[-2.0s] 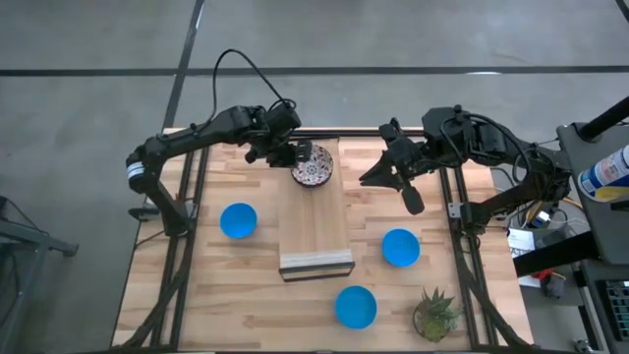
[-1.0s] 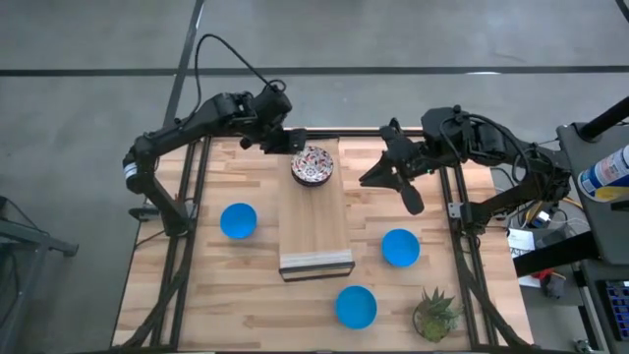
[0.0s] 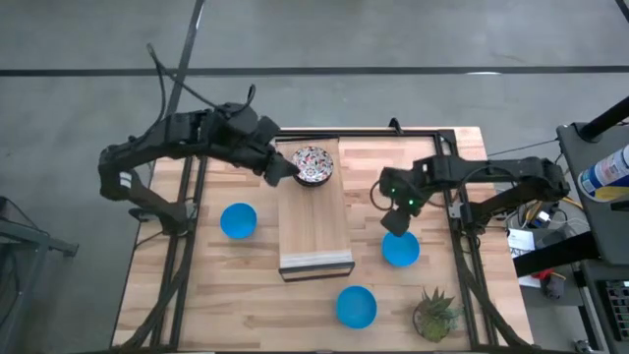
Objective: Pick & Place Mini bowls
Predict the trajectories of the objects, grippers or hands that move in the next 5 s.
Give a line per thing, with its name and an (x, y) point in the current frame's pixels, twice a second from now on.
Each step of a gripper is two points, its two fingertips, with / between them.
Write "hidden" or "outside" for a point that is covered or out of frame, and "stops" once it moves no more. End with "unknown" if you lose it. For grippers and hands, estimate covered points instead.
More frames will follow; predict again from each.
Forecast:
blue mini bowl: (400, 248) (400, 248) (399, 248) (398, 249) (397, 246) (394, 238) (366, 226) (334, 217) (324, 222) (317, 224) (316, 224)
robot's left gripper: (295, 165)/(298, 168) (293, 169)/(296, 172) (295, 166)/(297, 169) (296, 164)/(299, 167) (296, 166)/(298, 168) (295, 166)/(297, 169) (295, 166)/(297, 169) (294, 167)/(296, 170) (273, 168)/(274, 171) (263, 163)/(263, 166) (263, 164)/(263, 167)
robot's right gripper: (391, 226)/(396, 220) (404, 232)/(409, 227) (404, 235)/(408, 230) (407, 236)/(409, 234) (408, 237)/(408, 237) (405, 228)/(405, 228) (377, 216)/(377, 216) (345, 207)/(345, 207) (333, 209)/(333, 209) (327, 210)/(328, 208) (332, 214)/(335, 208)

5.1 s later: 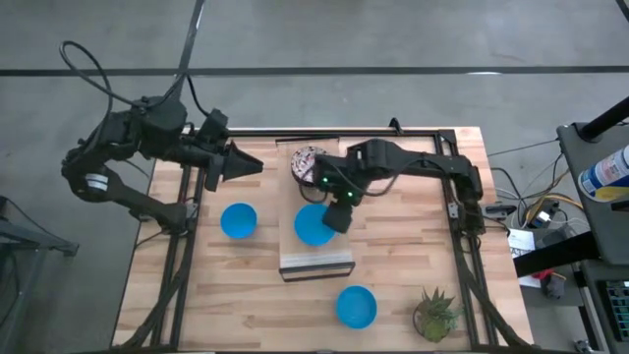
blue mini bowl: (356, 307) (356, 307) (356, 307) (356, 307) (356, 307) (356, 307) (367, 314) (375, 313) (368, 277) (345, 238) (326, 216)
robot's right gripper: (334, 217)/(337, 210) (359, 245)/(361, 236) (384, 279)/(386, 270) (381, 299)/(384, 291) (373, 303)/(378, 298) (371, 302)/(376, 298) (378, 305)/(378, 305) (391, 303)/(391, 303) (383, 267)/(383, 267) (363, 224)/(363, 224) (337, 202)/(337, 202)

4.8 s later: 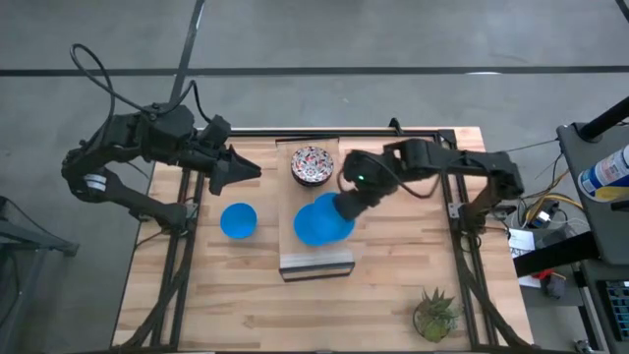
blue mini bowl: (332, 216) (319, 216) (318, 218) stops
robot's left gripper: (259, 168)/(260, 172) (256, 170)/(257, 173) (256, 170)/(257, 174) (257, 172)/(258, 175) (258, 179)/(260, 182) (259, 180)/(261, 184) (259, 181)/(261, 184) (255, 185)/(257, 188) (232, 189)/(236, 192) (234, 219)/(238, 223) (239, 231)/(242, 235)
robot's right gripper: (349, 209)/(349, 209) (333, 205)/(333, 205) (334, 210)/(334, 210) (330, 212)/(337, 206) (330, 203)/(337, 199) (333, 204)/(333, 204) (333, 204)/(333, 204) (332, 202)/(332, 202) (335, 196)/(335, 196) stops

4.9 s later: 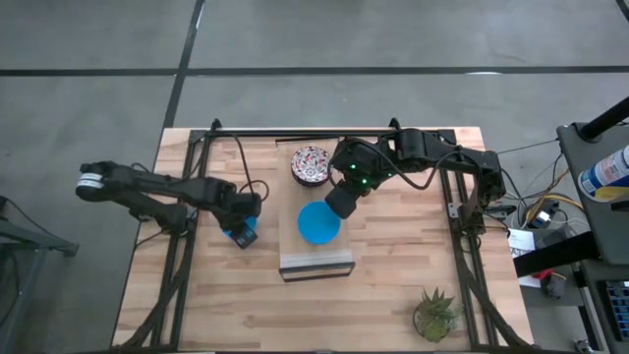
blue mini bowl: (238, 220) (238, 220) (238, 220) (237, 222) (265, 209) (294, 196) (313, 208) (316, 214) (311, 221) stops
robot's left gripper: (240, 231)/(243, 235) (241, 233)/(244, 237) (242, 234)/(244, 237) (247, 235)/(247, 235) (257, 223)/(257, 223) (291, 209)/(291, 209) (312, 224)/(312, 224) (309, 230)/(309, 230) (310, 230)/(308, 238) (310, 221)/(311, 226) (300, 209)/(300, 209)
robot's right gripper: (335, 197)/(335, 197) (335, 198)/(335, 198) (335, 197)/(335, 197) (334, 196)/(334, 196) (339, 179)/(339, 179) (354, 162)/(354, 162) (375, 149)/(376, 149) (385, 143)/(385, 143) (381, 148)/(381, 148) (380, 158)/(380, 158) (380, 164)/(380, 164)

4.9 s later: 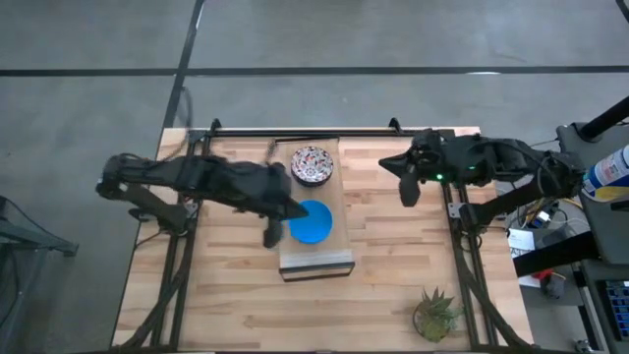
robot's left gripper: (307, 212)/(307, 212) (258, 204)/(258, 204) (250, 209)/(250, 209) (251, 221)/(251, 221) (241, 223)/(241, 223) (238, 227)/(238, 227) stops
robot's right gripper: (378, 162)/(378, 162) (396, 171)/(396, 171) (398, 197)/(398, 197) (392, 222)/(392, 222) (396, 225)/(396, 225) (403, 224)/(403, 224) stops

